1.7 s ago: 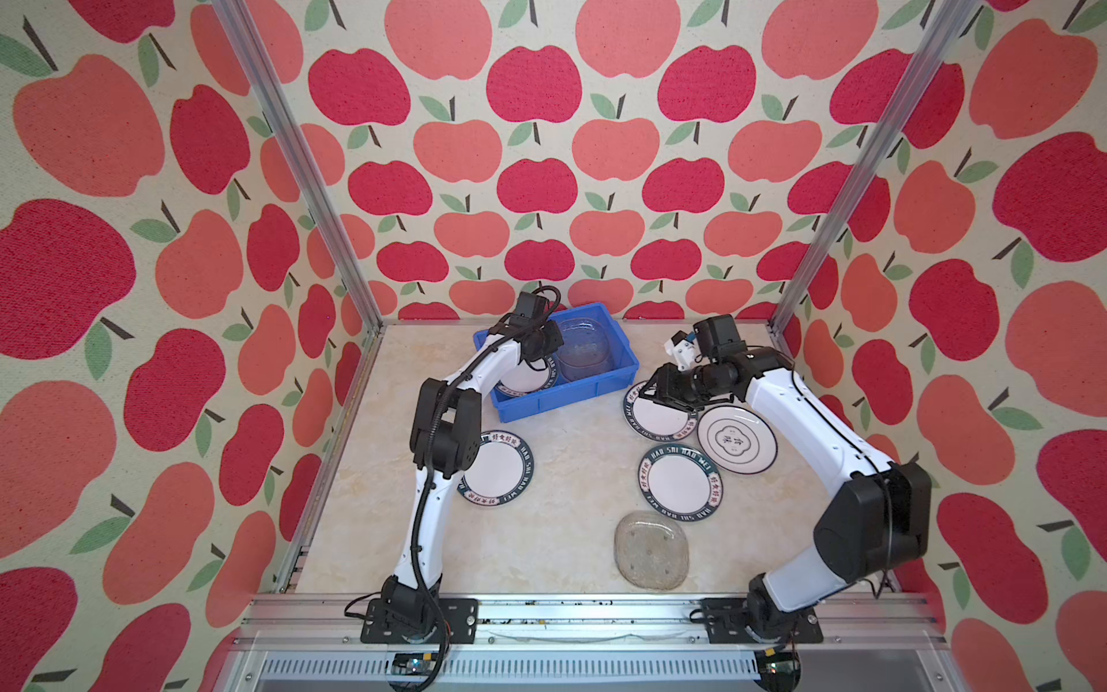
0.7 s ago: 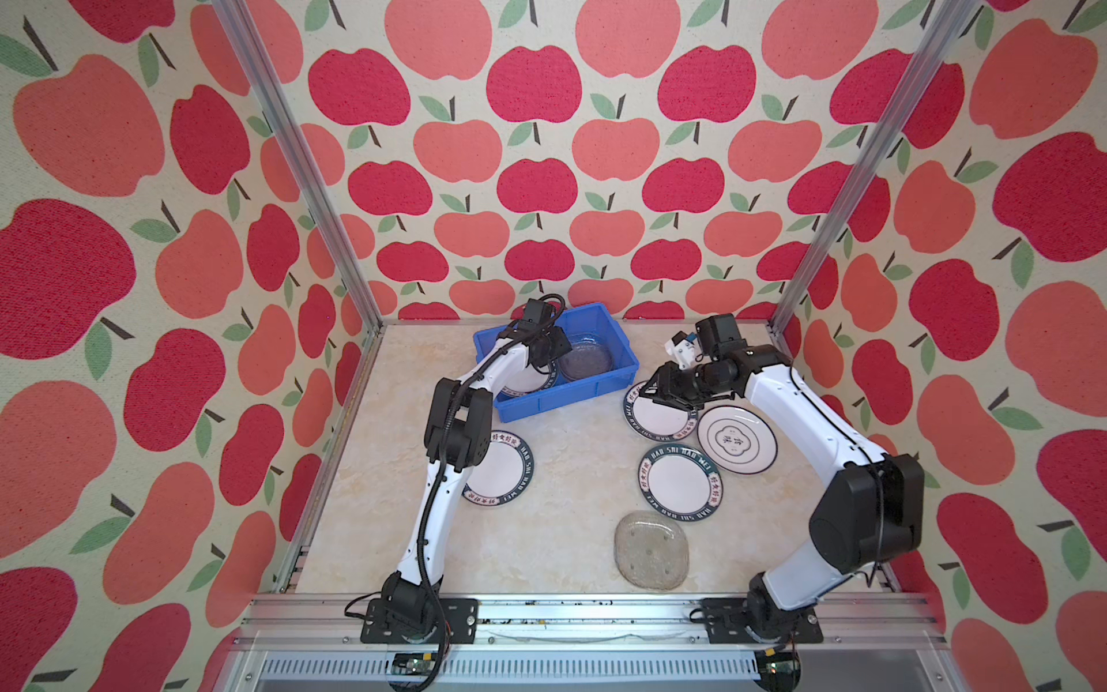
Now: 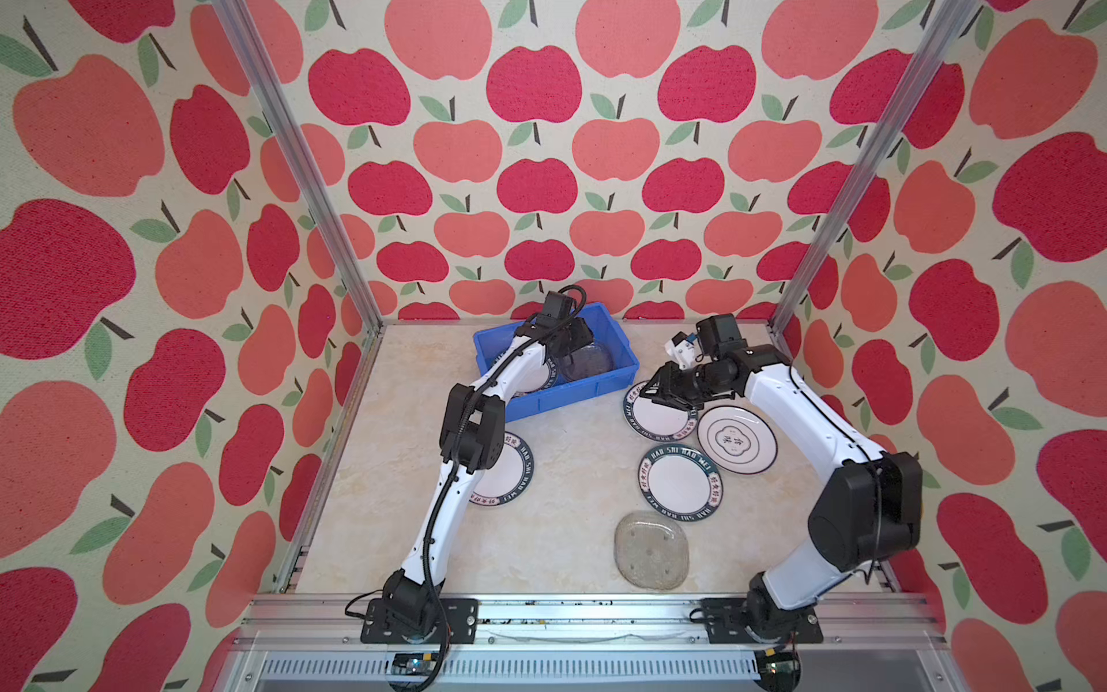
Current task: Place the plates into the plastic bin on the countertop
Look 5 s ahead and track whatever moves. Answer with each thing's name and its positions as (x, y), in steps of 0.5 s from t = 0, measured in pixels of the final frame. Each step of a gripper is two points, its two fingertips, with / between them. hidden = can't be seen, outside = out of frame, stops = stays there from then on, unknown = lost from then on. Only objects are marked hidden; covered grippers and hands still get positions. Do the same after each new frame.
clear square plate: (652, 550) (652, 550) (652, 550) (652, 550) (652, 550) (652, 550) (652, 550) (652, 550) (652, 549) (642, 538) (611, 490)
robot's left gripper: (577, 341)/(593, 333) (579, 354)/(593, 346) (576, 360)/(591, 352) (571, 335)/(590, 326) (594, 349)/(623, 347) (577, 438)/(611, 445) (606, 495)/(630, 500) (607, 530)/(625, 531) (613, 536)/(621, 536) (616, 538)/(618, 538) (573, 479)/(574, 479)
robot's right gripper: (641, 394)/(652, 400) (641, 395)/(652, 401) (640, 397)/(651, 403) (640, 387)/(651, 393) (647, 402)/(658, 404) (651, 445)/(662, 446) (661, 454)/(673, 456) (659, 461)/(670, 463) (659, 462)/(670, 464) (659, 462)/(669, 464) (652, 436)/(663, 439)

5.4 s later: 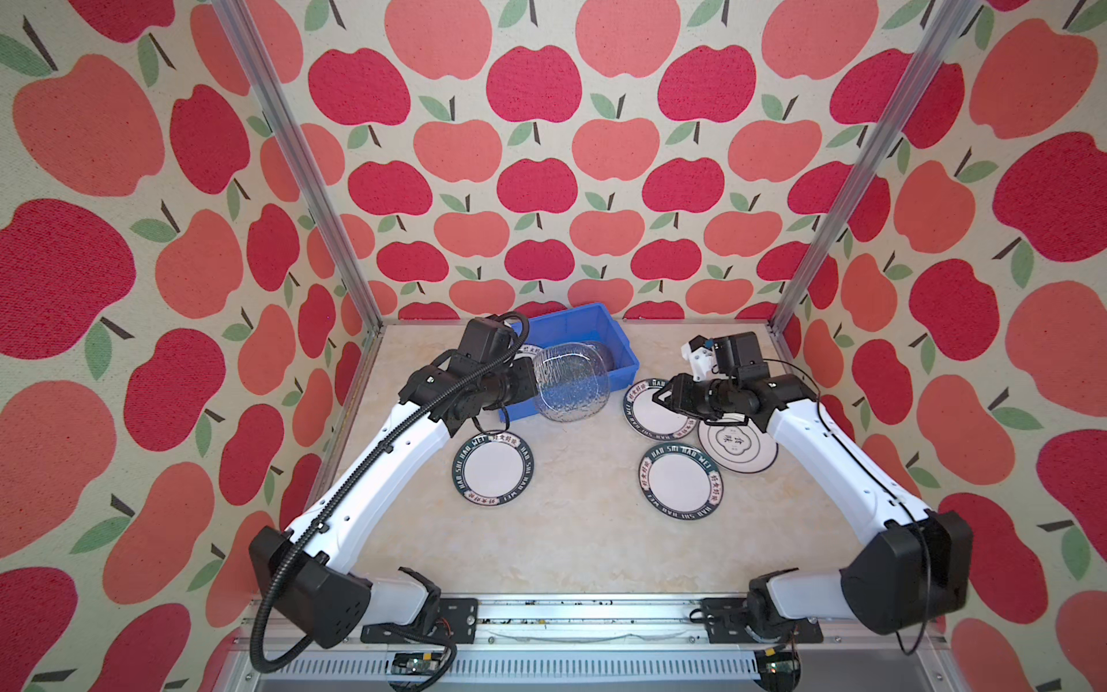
clear square plate: (571, 382) (592, 329) (582, 345) (582, 353) stops
robot's left gripper: (533, 382)/(534, 382) (561, 324)/(562, 323) (554, 331)/(555, 331) (562, 348)/(563, 347) (562, 356)/(568, 353) (557, 349)/(572, 342) (563, 333)/(582, 325) (573, 352)/(590, 345) (574, 350)/(590, 342) (585, 350)/(602, 341) (586, 353)/(603, 345)
robot's right gripper: (654, 398)/(664, 402) (649, 372)/(659, 376) (646, 373)/(657, 378) (644, 373)/(654, 378) (649, 371)/(659, 377) (647, 372)/(657, 378) (646, 374)/(656, 380) (648, 382)/(658, 388) (645, 382)/(655, 388) stops

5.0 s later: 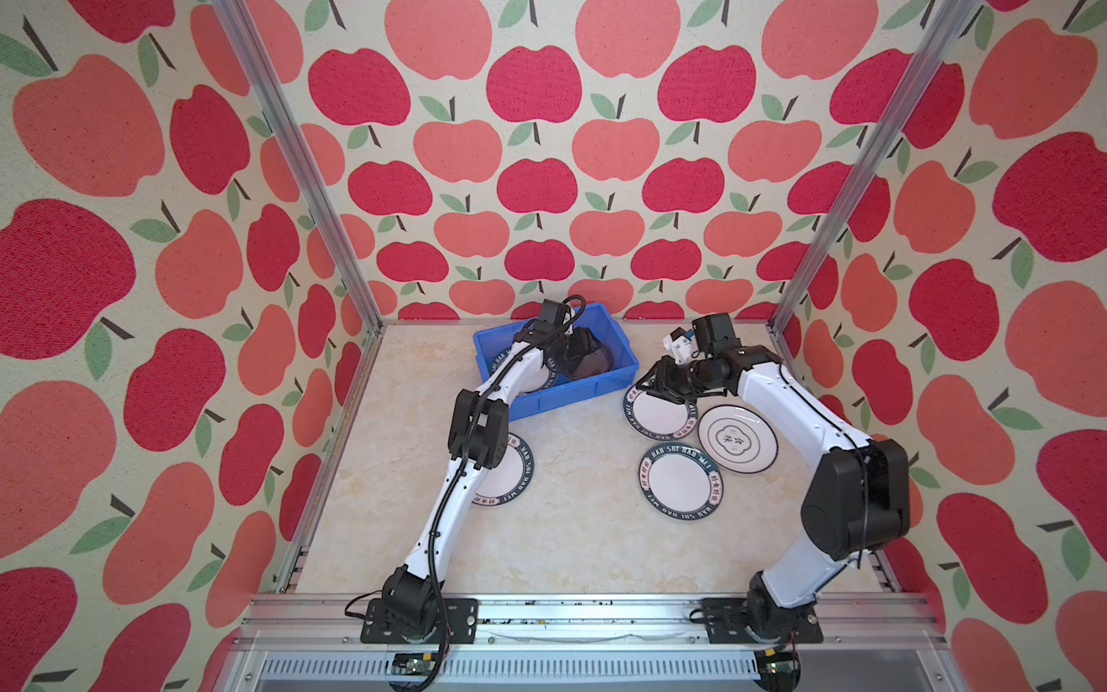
green-rimmed white plate: (493, 467) (493, 467) (493, 467) (493, 467) (493, 467) (493, 467) (498, 466) (525, 440) (541, 346) (529, 354) (520, 359)
robot's left gripper: (585, 353)/(602, 344) (577, 334)/(599, 326) (524, 397)/(565, 391) (471, 487)/(510, 473) (467, 501)/(502, 484) (462, 502)/(495, 484) (455, 502)/(490, 483) (438, 450)/(472, 425) (465, 383)/(495, 363) (477, 383)/(505, 365) (477, 386)/(503, 367)
robot's right gripper: (637, 386)/(647, 391) (619, 387)/(628, 390) (578, 445)/(593, 446) (559, 455)/(570, 457) (542, 467)/(551, 470) (527, 466)/(533, 469) (527, 466)/(528, 467) (565, 437)/(566, 438) (572, 346)/(573, 346) (557, 349)/(558, 350) (547, 358)/(548, 358)

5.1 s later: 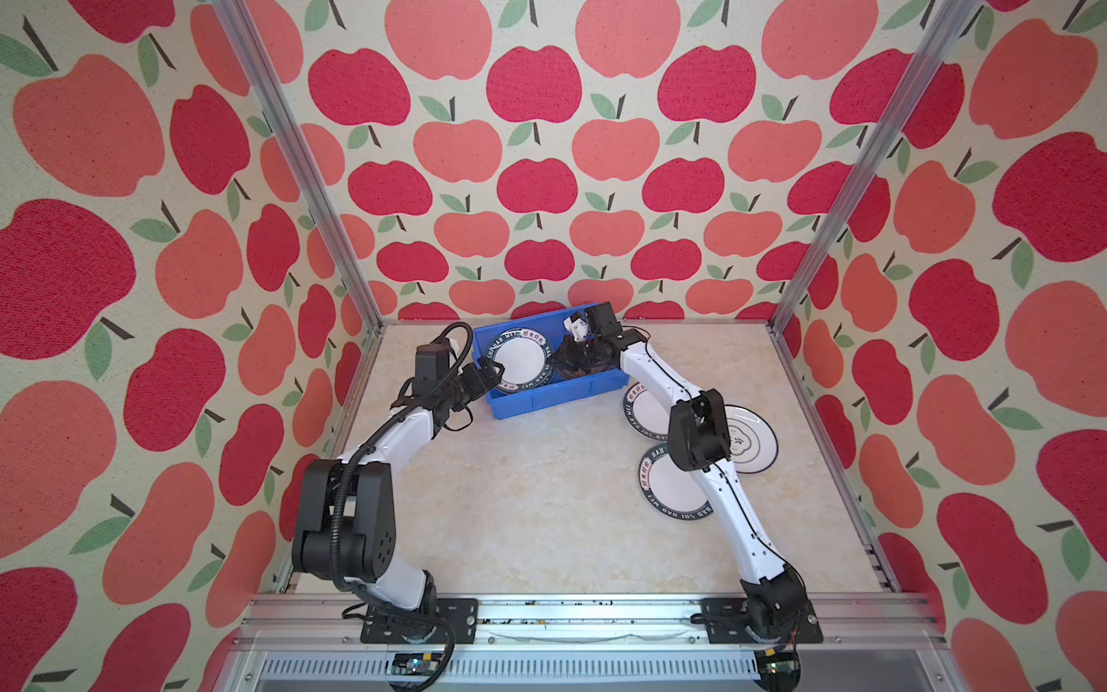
green-rimmed white plate: (680, 481) (680, 481) (680, 481) (680, 481) (680, 481) (680, 481) (680, 481) (680, 481) (680, 481) (681, 483) (641, 490)
robot's left gripper: (477, 386)/(503, 368) (480, 387)/(505, 368) (483, 384)/(507, 366) (488, 385)/(511, 366) (509, 385)/(539, 372) (576, 447)/(611, 450) (613, 477)/(634, 478) (629, 472)/(645, 470) (644, 473)/(653, 472) (646, 473)/(648, 473) (603, 481)/(605, 481)
robot's right gripper: (547, 361)/(547, 362) (540, 360)/(549, 365) (537, 367)/(551, 373) (531, 365)/(554, 373) (540, 349)/(564, 354) (628, 387)/(652, 391) (669, 425)/(691, 433) (676, 428)/(696, 437) (674, 434)/(695, 443) (672, 434)/(691, 443) (670, 431)/(684, 436)

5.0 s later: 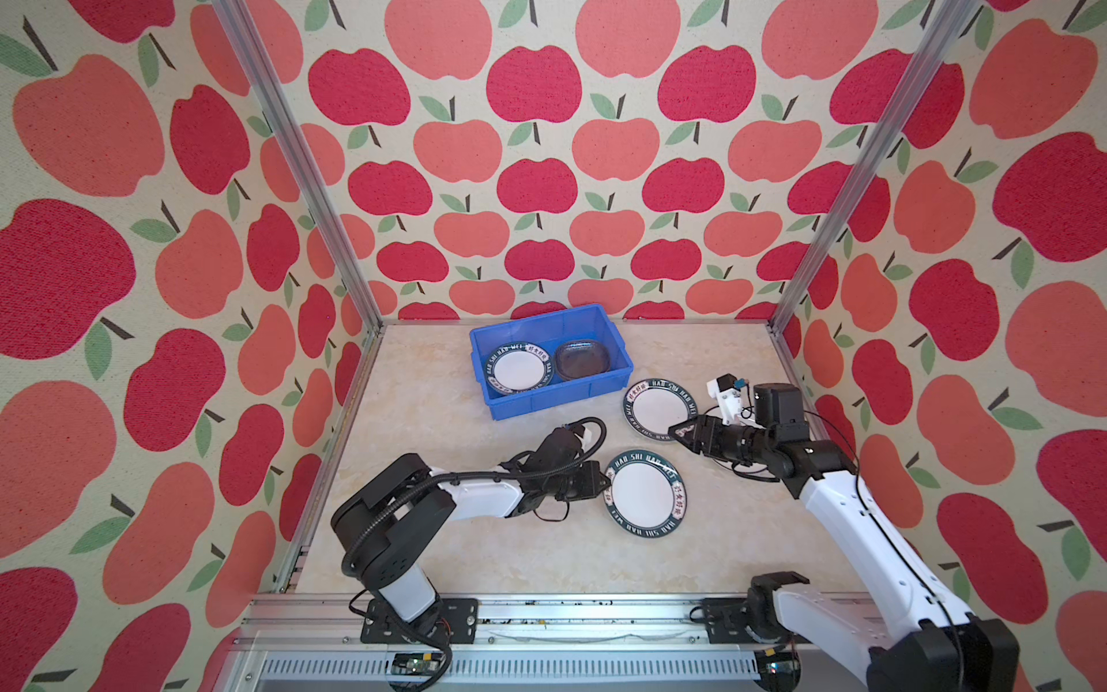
blue plastic bin: (550, 360) (550, 360) (550, 360) (550, 360) (550, 360) (550, 360) (550, 360) (552, 365) (552, 386) stops
clear square plate: (581, 360) (581, 360) (581, 360) (581, 360) (581, 360) (581, 360) (581, 360) (583, 363) (584, 385) stops
green-rimmed white plate: (519, 368) (519, 368) (519, 368) (519, 368) (519, 368) (519, 368) (519, 369) (521, 376) (520, 400) (519, 405) hidden
green-rimmed white plate: (643, 493) (600, 448) (590, 439) (586, 435) (571, 402) (550, 349) (541, 340) (538, 359) (528, 376) (521, 393) (521, 396)
robot's left gripper: (607, 483)/(609, 482) (562, 450)/(563, 450) (551, 444)/(552, 443) (547, 445)/(548, 445) (489, 433)/(518, 410) (463, 413)/(494, 391) (481, 405)/(496, 395) (493, 403)/(496, 401) (489, 435)/(492, 432) (470, 444)/(504, 421) (466, 431)/(501, 409)
robot's right gripper: (670, 431)/(684, 436) (660, 437)/(671, 442) (628, 446)/(639, 449) (620, 438)/(620, 438) (606, 392)/(607, 393) (580, 350)/(581, 350) (570, 339)/(570, 340) (568, 354)/(569, 355) (552, 371)/(553, 372) (548, 388)/(549, 388) (539, 385)/(549, 388)

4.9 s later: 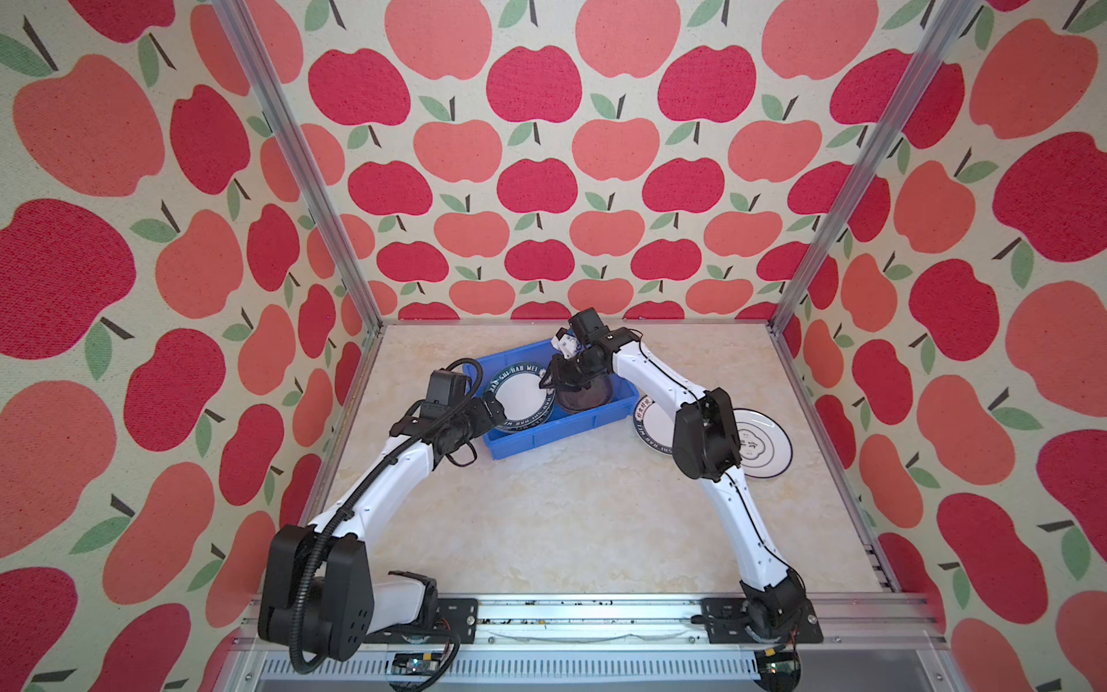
robot's left gripper: (467, 430)/(501, 408) (465, 428)/(500, 407) (466, 428)/(502, 407) (466, 436)/(502, 416) (468, 434)/(503, 414) (471, 436)/(506, 416) (469, 437)/(503, 417) (462, 440)/(496, 420) (482, 438)/(519, 424) (548, 457)/(591, 458) (600, 453)/(638, 453)
robot's right gripper: (540, 386)/(549, 388) (543, 387)/(560, 387) (538, 394)/(555, 394) (544, 394)/(560, 393) (534, 387)/(548, 387) (554, 374)/(567, 376) (554, 376)/(567, 376) (540, 389)/(553, 389) (578, 365)/(595, 365) (654, 414)/(671, 418) (721, 437)/(735, 450)

